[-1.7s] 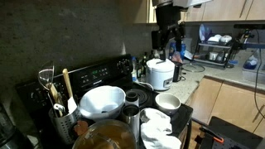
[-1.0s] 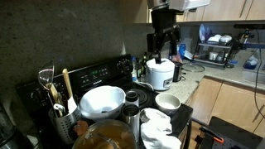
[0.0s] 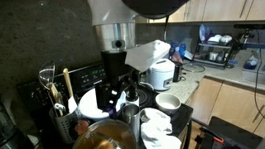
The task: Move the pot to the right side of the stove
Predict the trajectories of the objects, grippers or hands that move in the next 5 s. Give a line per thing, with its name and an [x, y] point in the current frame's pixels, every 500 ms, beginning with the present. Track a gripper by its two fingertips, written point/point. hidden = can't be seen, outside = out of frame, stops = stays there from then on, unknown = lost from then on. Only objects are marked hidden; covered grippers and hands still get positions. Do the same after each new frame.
dark pot with glass lid: [105, 145] [105, 145] [105, 145] [105, 145] [105, 145] [105, 145] [104, 147] [102, 147] [100, 143] [102, 131] [107, 114]
gripper: [131, 98]/[114, 116] [121, 118]/[104, 140] [115, 130]/outside [110, 134]/[100, 147] [105, 138]/[102, 141] [105, 138]/[102, 142] [103, 142]/[100, 145] [101, 140]/[98, 143] [100, 131]/[97, 134] [93, 112]/[90, 115] [96, 86]/[92, 88]

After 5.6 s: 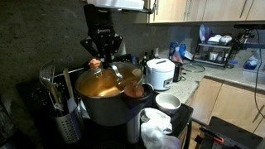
dark pot with glass lid: [113, 93] [119, 86] [125, 83] [136, 79] [147, 76] [158, 73] [155, 73] [149, 74] [147, 75] [147, 77] [148, 85]
gripper: [109, 67]/[105, 68] [115, 62]/[112, 63] [122, 61]/[119, 62] [135, 57]/[132, 58] [148, 53]/[145, 54] [158, 52]/[154, 52] [158, 54]/[155, 54] [148, 60]/[146, 60] [146, 60]/[144, 60] [146, 64]/[144, 64] [147, 71]/[145, 72]

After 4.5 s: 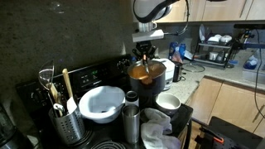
dark pot with glass lid: [147, 77] [148, 86] [146, 83] [143, 80] [138, 80] [136, 81] [135, 84] [136, 86] stops
gripper: [146, 64]/[144, 64] [147, 72]/[145, 72] [147, 69]/[145, 69] [143, 67]/[141, 67] [139, 69]/[137, 69] [136, 70]/[134, 70] [136, 73]/[134, 73] [137, 75]/[135, 75] [136, 77]/[135, 76] [138, 73]/[132, 72] [139, 67]/[127, 65]

